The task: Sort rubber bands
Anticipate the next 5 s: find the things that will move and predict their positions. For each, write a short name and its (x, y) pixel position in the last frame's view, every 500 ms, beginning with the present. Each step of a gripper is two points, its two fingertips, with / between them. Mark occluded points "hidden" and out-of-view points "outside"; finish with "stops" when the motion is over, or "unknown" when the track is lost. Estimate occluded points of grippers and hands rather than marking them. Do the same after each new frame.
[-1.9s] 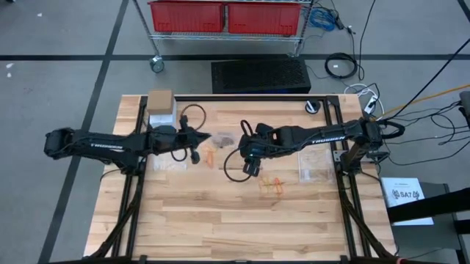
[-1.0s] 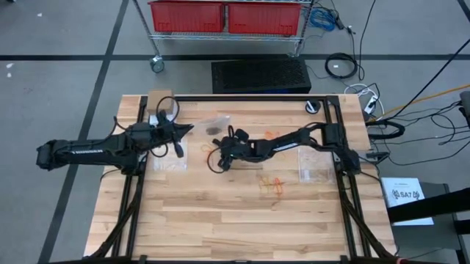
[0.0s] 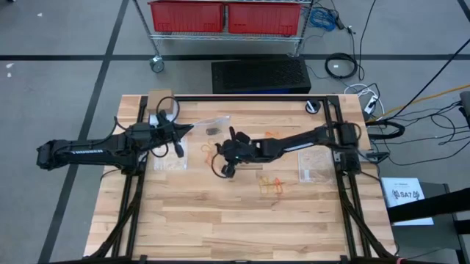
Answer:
clear zip bag with black bands: (213, 125) (217, 135) (220, 137) (221, 141) (223, 146) (225, 150) (226, 155) (227, 158) (228, 159) (228, 156) (227, 153)
black rubber band: (218, 147) (210, 133) (215, 128) (219, 136) (223, 144) (225, 152) (226, 152) (225, 150) (223, 182) stops
robot's left gripper: (193, 126)/(193, 126) (198, 134)/(198, 134) (199, 136)/(199, 136) (200, 138)/(200, 138) (204, 142)/(204, 142) (208, 146)/(208, 146) (208, 152)/(208, 152) (208, 154)/(208, 154) (208, 154)/(208, 155) (208, 153)/(208, 153) (208, 146)/(208, 146)
robot's right gripper: (222, 155)/(222, 155) (215, 141)/(215, 141) (221, 135)/(221, 135) (222, 139)/(222, 139) (230, 147)/(230, 147) (232, 159)/(232, 159) (232, 158)/(232, 158) (230, 156)/(231, 153) (227, 154)/(228, 153) (231, 172)/(231, 171) (227, 192)/(230, 188)

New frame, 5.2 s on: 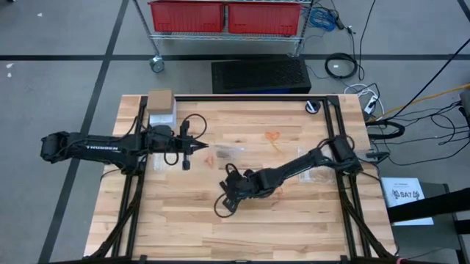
clear zip bag with black bands: (226, 151) (226, 153) (227, 153) (227, 152) (227, 151) (226, 151) (226, 150) (225, 150) (230, 138) (242, 159) (241, 161)
black rubber band: (223, 183) (222, 183) (223, 165) (223, 146) (224, 149) (225, 151) (226, 154) (224, 155) (225, 138) (243, 156) (243, 156)
robot's left gripper: (208, 146)/(208, 146) (207, 148)/(207, 149) (208, 147)/(208, 147) (208, 147)/(208, 147) (209, 143)/(209, 143) (209, 145)/(209, 145) (208, 147)/(208, 147) (207, 143)/(207, 144) (212, 136)/(212, 136) (233, 162)/(233, 164) (235, 152)/(235, 161)
robot's right gripper: (228, 194)/(233, 188) (226, 189)/(228, 186) (223, 179)/(223, 179) (229, 145)/(229, 145) (229, 148)/(229, 147) (225, 149)/(229, 142) (244, 155)/(247, 147) (250, 167)/(254, 160) (259, 169)/(263, 161) (266, 173)/(271, 166) (254, 175)/(260, 171)

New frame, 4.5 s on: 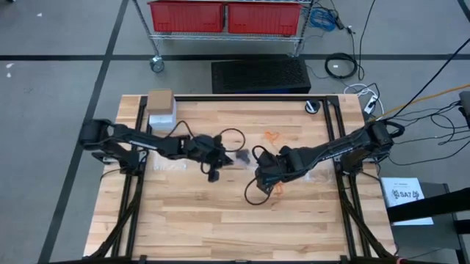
black rubber band: (243, 156) (243, 156) (244, 157) (244, 157) hidden hidden hidden hidden hidden (235, 160) (240, 168)
robot's left gripper: (233, 162)/(233, 164) (235, 152)/(235, 161) (231, 150)/(230, 159) (220, 163)/(219, 170) (223, 163)/(222, 166) (230, 139)/(231, 141) (221, 130)/(221, 130) (211, 137)/(211, 137) stops
robot's right gripper: (266, 173)/(271, 166) (254, 175)/(260, 171) (257, 153)/(257, 152) (258, 160)/(258, 160) (261, 169)/(261, 169) (256, 174)/(256, 174) (256, 171)/(256, 171) (230, 183)/(230, 183) (231, 154)/(231, 154) (236, 152)/(236, 152) (245, 154)/(245, 154)

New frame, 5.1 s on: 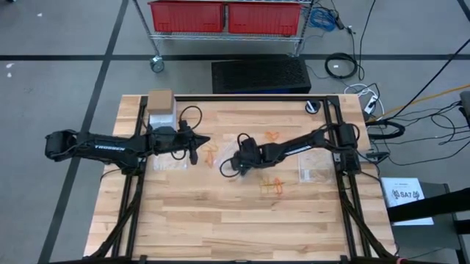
clear zip bag with black bands: (235, 160) (235, 160) (236, 161) (236, 161) (235, 148) (233, 135) (229, 121) (225, 116) (223, 118) (222, 120) (222, 122)
black rubber band: (242, 169) (241, 169) (240, 169) (239, 169) (239, 154) (239, 139) (237, 130) (235, 123) (234, 125) (232, 128) (230, 129)
robot's left gripper: (210, 138)/(210, 139) (210, 137)/(210, 137) (209, 139)/(209, 139) (206, 141)/(206, 141) (205, 135)/(205, 135) (202, 129)/(202, 131) (203, 127)/(205, 134) (201, 121)/(203, 128) (207, 119)/(209, 126) (207, 119)/(209, 127) (207, 123)/(208, 125)
robot's right gripper: (244, 155)/(244, 155) (236, 148)/(237, 147) (237, 144)/(240, 139) (235, 147)/(239, 143) (232, 145)/(232, 145) (234, 124)/(234, 124) (237, 109)/(237, 109) (237, 106)/(237, 106) (234, 111)/(234, 111) stops

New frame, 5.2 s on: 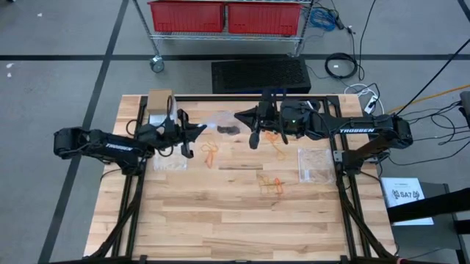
clear zip bag with black bands: (222, 122) (227, 139) (228, 141) (229, 143) (230, 145) (229, 146) (229, 147) (229, 144) (226, 135) (224, 122) (220, 117)
black rubber band: (229, 130) (228, 146) hidden hidden hidden hidden (222, 152) (222, 149) (220, 139) (220, 129) (218, 128)
robot's left gripper: (208, 125)/(208, 125) (214, 139)/(214, 139) (216, 144)/(216, 144) (217, 144)/(217, 144) (217, 144)/(217, 144) (217, 143)/(217, 143) (217, 143)/(217, 143) (215, 140)/(215, 140) (211, 126)/(211, 126) (219, 109)/(222, 115) (210, 99)/(214, 106)
robot's right gripper: (234, 115)/(235, 115) (243, 128)/(246, 121) (226, 141)/(228, 134) (214, 146)/(215, 139) (214, 143)/(214, 142) (224, 144)/(224, 143) (243, 144)/(243, 143) (249, 138)/(249, 137) (250, 136)/(252, 127) (250, 136)/(252, 126) (258, 138)/(261, 129)

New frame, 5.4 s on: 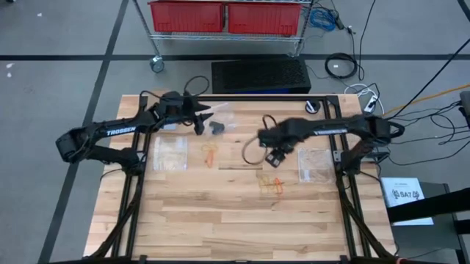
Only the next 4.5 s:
empty clear zip bag: (316, 165) (316, 165) (316, 163) (286, 154) (256, 146) stops
robot's left gripper: (210, 108)/(213, 114) (215, 114)/(217, 120) (216, 114)/(218, 120) (220, 119)/(220, 125) (228, 130)/(227, 138) (236, 135)/(234, 142) (235, 141)/(235, 142) stops
robot's right gripper: (280, 155)/(286, 148) (295, 164)/(302, 161) (300, 161)/(300, 161) (278, 155)/(278, 155) (254, 147)/(254, 147) (252, 148)/(252, 148) (252, 148)/(252, 148) (243, 140)/(245, 136) (236, 144)/(238, 139) (242, 144)/(242, 143)

